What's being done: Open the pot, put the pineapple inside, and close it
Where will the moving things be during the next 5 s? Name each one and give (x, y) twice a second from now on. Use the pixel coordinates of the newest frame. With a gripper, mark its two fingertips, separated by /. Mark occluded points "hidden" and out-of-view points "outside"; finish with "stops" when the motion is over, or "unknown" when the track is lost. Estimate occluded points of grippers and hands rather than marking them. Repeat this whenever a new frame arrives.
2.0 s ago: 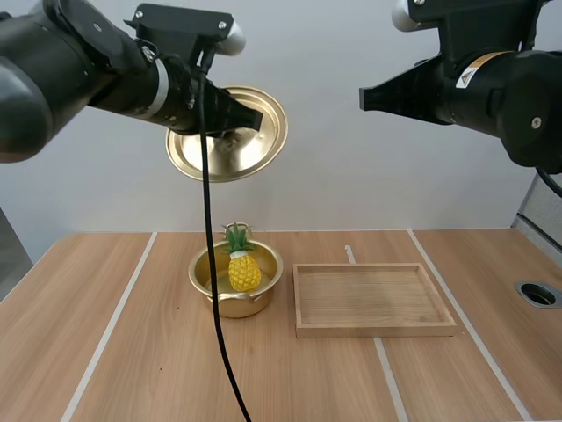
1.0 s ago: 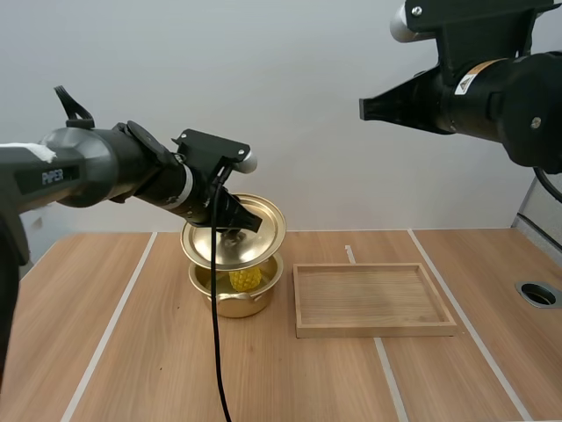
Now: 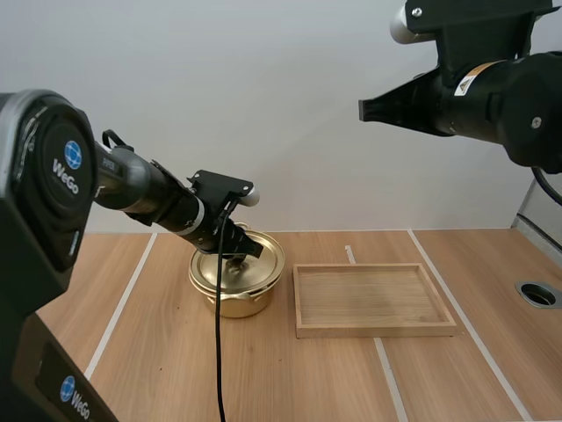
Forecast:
left gripper: (228, 252)/(243, 256) (228, 253)/(243, 257) (227, 255)/(246, 261) (214, 235)/(254, 243) (196, 157)/(248, 165) (147, 67)/(222, 73) (70, 9)/(169, 16) (18, 42)/(131, 42) (16, 111)/(128, 109) (36, 184)/(142, 183) (56, 241)/(156, 240)
right gripper: (419, 78)/(498, 69) (419, 78)/(498, 69) (419, 78)/(498, 69) (419, 78)/(498, 69) (420, 77)/(500, 68) (426, 69)/(508, 63) (436, 54)/(522, 48) (431, 81)/(524, 79) (420, 131)/(515, 132) (416, 188)/(509, 190) (408, 236)/(498, 236)

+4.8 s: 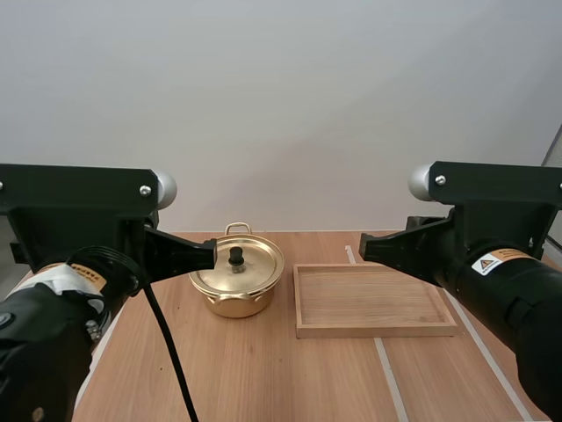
left gripper: (48, 229)/(151, 228) (69, 259)/(163, 259) (89, 289)/(175, 290) (100, 307)/(182, 308) stops
right gripper: (413, 222)/(505, 224) (401, 257)/(488, 255) (389, 292)/(470, 285) (383, 309)/(461, 300) (382, 309)/(460, 300) (383, 310)/(461, 301) (383, 313)/(461, 302) (381, 316)/(459, 303) (380, 317)/(458, 303) (381, 316)/(459, 305) (383, 314)/(461, 308)

